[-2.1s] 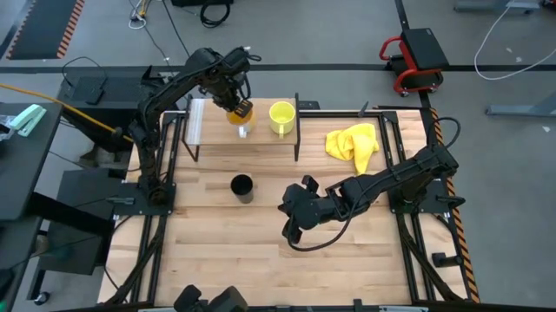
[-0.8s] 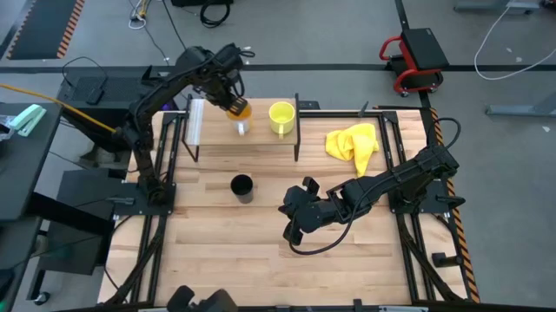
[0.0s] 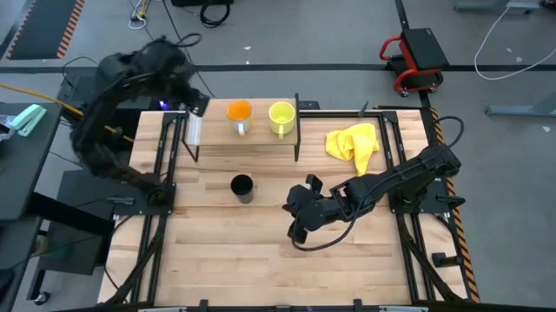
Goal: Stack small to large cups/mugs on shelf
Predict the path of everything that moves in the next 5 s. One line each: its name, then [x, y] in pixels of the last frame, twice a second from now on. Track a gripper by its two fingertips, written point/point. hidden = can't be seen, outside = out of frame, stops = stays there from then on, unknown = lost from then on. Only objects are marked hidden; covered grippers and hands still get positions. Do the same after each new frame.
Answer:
robot's left gripper: [200, 100]/[205, 102] [190, 123]/[194, 125] [200, 153]/[204, 155] [212, 173]/[215, 175] [216, 173]/[219, 174] [216, 172]/[219, 174] [214, 172]/[217, 174] [214, 174]/[217, 175] [216, 180]/[220, 182] [219, 179]/[223, 182] [222, 180]/[227, 184]
robot's right gripper: [283, 208]/[284, 207] [305, 184]/[305, 184] [346, 179]/[346, 179] [330, 204]/[330, 204] [285, 201]/[285, 201] [263, 185]/[263, 185] [249, 187]/[249, 187] [245, 188]/[245, 188] [248, 195]/[248, 195] [272, 185]/[272, 184] [279, 194]/[279, 193]

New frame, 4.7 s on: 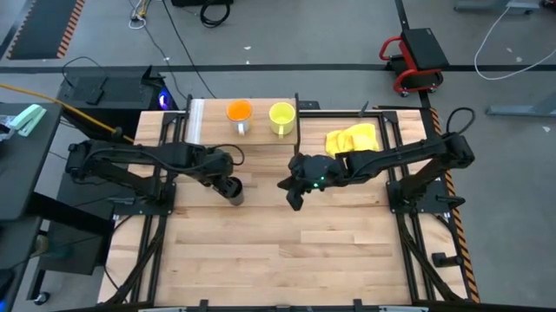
dark gray tumbler: [233, 191] [233, 191] [233, 191] [235, 192] [235, 186] [218, 147] [208, 126] [208, 113] [208, 108] stops
robot's left gripper: [221, 181]/[226, 184] [222, 180]/[226, 184] [224, 181]/[228, 184] [227, 182]/[227, 183] [227, 176]/[227, 176] [205, 138]/[205, 138] [195, 114]/[195, 114] [197, 98]/[198, 98] stops
robot's right gripper: [277, 185]/[277, 185] [279, 196]/[279, 196] [279, 196]/[279, 196] [279, 196]/[279, 196] [280, 198]/[280, 198] stops

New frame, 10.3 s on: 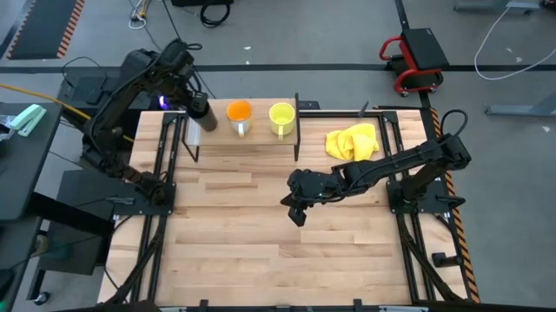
robot's left gripper: [189, 106]/[189, 106] [192, 107]/[193, 107] [192, 106]/[194, 107] [190, 107]/[196, 108] [170, 106]/[174, 107] [145, 110]/[148, 111] [163, 130]/[165, 133] [168, 134]/[169, 136] [155, 129]/[156, 131] [137, 139]/[136, 142] [113, 129]/[114, 131]
robot's right gripper: [281, 203]/[281, 203] [281, 204]/[281, 203] [281, 203]/[281, 203] [281, 203]/[281, 203] [288, 202]/[288, 202] [335, 199]/[334, 198] [381, 194]/[380, 193] [437, 160]/[436, 159] [453, 146]/[452, 145] [442, 157]/[441, 156] [440, 158]/[439, 157]

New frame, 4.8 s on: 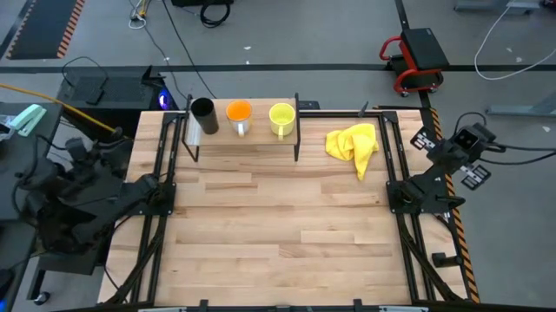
robot's left gripper: [132, 137]/[133, 139] [112, 125]/[113, 128] [152, 119]/[153, 122] [165, 121]/[165, 124] [171, 129]/[170, 132] [170, 131]/[168, 135] [179, 152]/[176, 156] [191, 159]/[188, 163] [196, 165]/[193, 169] [205, 174]/[204, 177] [206, 172]/[205, 176]
robot's right gripper: [442, 157]/[441, 156] [442, 157]/[441, 156] [441, 157]/[440, 157] [448, 147]/[447, 146] [455, 141]/[454, 140] [451, 144]/[450, 143] [449, 144]/[448, 144] [446, 146]/[445, 145] [444, 148]/[443, 147] [437, 154]/[436, 153] [436, 155]/[435, 154]

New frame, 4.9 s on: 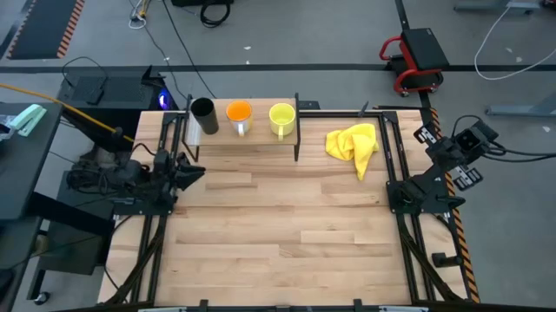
robot's left gripper: [206, 169]/[205, 173] [214, 182]/[212, 186] [208, 176]/[206, 180] [202, 175]/[200, 179] [211, 185]/[209, 189] [211, 185]/[209, 189] [211, 185]/[209, 190] [211, 185]/[209, 189] [212, 187]/[211, 191] [215, 190]/[214, 194] [216, 190]/[215, 195]
robot's right gripper: [436, 155]/[435, 154] [435, 156]/[434, 155] [434, 157]/[433, 156] [433, 158]/[432, 157] [424, 166]/[423, 165] [413, 176]/[412, 175] [402, 185]/[401, 185] [387, 186]/[386, 185] [374, 179]/[373, 179] [352, 174]/[352, 173] [348, 175]/[348, 175]

